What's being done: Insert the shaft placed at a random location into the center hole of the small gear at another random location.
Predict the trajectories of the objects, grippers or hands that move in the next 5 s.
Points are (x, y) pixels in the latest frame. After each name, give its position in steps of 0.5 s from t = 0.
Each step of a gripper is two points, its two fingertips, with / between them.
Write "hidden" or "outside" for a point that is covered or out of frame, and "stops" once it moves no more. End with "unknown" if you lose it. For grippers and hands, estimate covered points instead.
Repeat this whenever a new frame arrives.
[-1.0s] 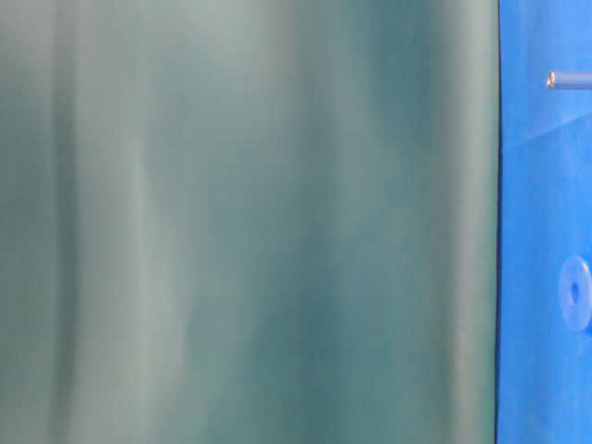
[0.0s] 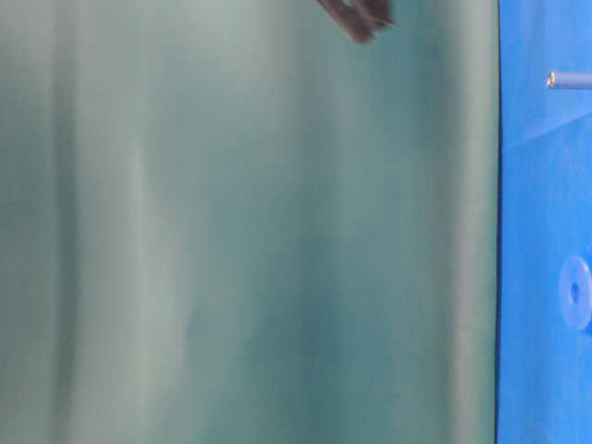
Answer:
light blue shaft with brass tip: (581, 80) (581, 80) (581, 80) (580, 81) (538, 89) (513, 129) (508, 244) (515, 302) (537, 300) (531, 297) (511, 291)
black robot gripper: (385, 26)/(364, 41) (536, 76)/(503, 75) (572, 94)/(537, 91) (558, 94)/(547, 94) (508, 104)/(500, 103) (482, 145)/(475, 144) (477, 260)/(471, 257) (482, 320)/(478, 316) (504, 320)/(499, 316) (498, 318)/(493, 314) (479, 311)/(475, 306)

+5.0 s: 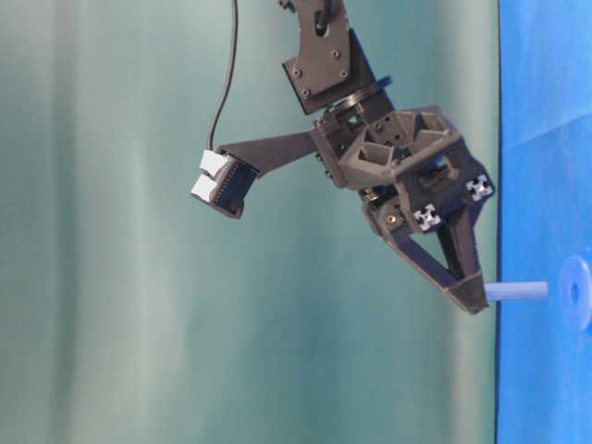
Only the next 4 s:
light blue shaft with brass tip: (510, 291) (551, 294) (583, 290) stops
black robot gripper: (477, 311)/(473, 306) (522, 314)/(517, 310) (565, 308)/(559, 304) (570, 310)/(563, 306) (577, 315)/(541, 295) (491, 320)/(471, 298) (483, 307)/(457, 287) (459, 214)/(432, 207) (448, 184)/(421, 181)

